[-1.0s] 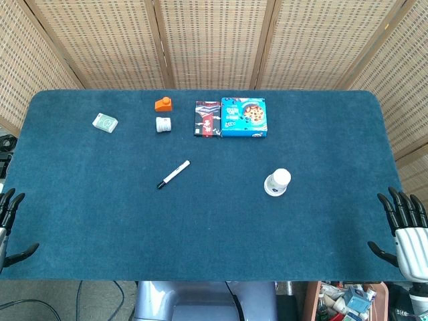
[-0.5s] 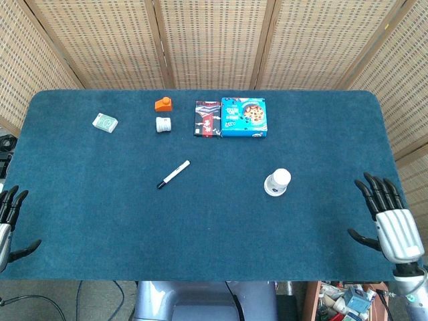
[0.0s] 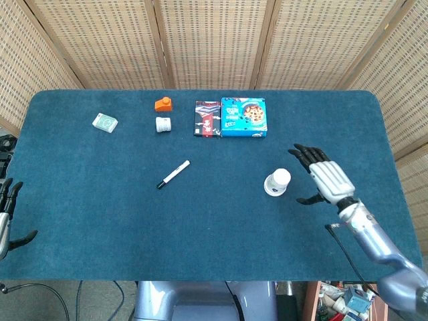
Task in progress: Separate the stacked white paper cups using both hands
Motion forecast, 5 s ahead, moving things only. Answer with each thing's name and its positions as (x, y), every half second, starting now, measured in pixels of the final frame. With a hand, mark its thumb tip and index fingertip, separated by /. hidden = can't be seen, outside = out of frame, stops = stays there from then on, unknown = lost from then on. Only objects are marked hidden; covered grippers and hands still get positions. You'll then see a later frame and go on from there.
white paper cup with blue flower: (278, 182) (278, 182) (277, 183) (271, 180) (253, 177) (220, 174) (201, 174) (199, 173) (200, 175) stops
white paper cup stack with green print: (276, 184) (276, 184) (276, 184) (270, 182) (251, 177) (217, 175) (197, 175) (195, 175) (197, 176) stops
left robot hand: (37, 231)/(22, 183) (33, 227)/(15, 179) (34, 226)/(18, 178) (42, 221)/(31, 173) (89, 195)/(92, 156) (140, 177)/(152, 149) (163, 177)/(174, 156) (178, 177)/(181, 161) (179, 175)/(181, 163) (181, 175)/(183, 165) (182, 175)/(184, 165)
right robot hand: (297, 200)/(288, 150) (279, 193)/(267, 153) (281, 192)/(274, 164) (276, 189)/(274, 166) (259, 184)/(261, 161) (227, 180)/(231, 157) (207, 178)/(212, 156) (205, 178)/(210, 156) (207, 179)/(212, 157) (209, 180)/(213, 159) (210, 181)/(214, 159)

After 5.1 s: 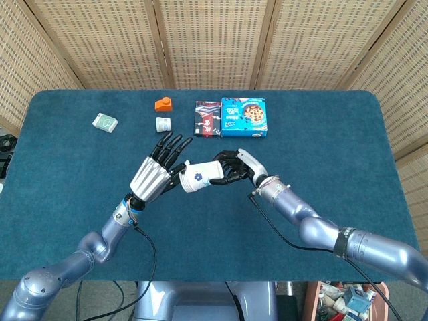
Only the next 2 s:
white paper cup with blue flower: (203, 175) (214, 167) (245, 165) (265, 176) (272, 183)
white paper cup stack with green print: (199, 177) (187, 175) (145, 173) (112, 183) (103, 191)
left robot hand: (182, 175)/(185, 165) (169, 177)/(173, 164) (130, 173)/(134, 160) (103, 177)/(111, 166) (98, 184)/(107, 173)
right robot hand: (210, 181)/(214, 159) (221, 173)/(225, 152) (250, 172)/(253, 151) (269, 186)/(266, 155) (274, 195)/(265, 148)

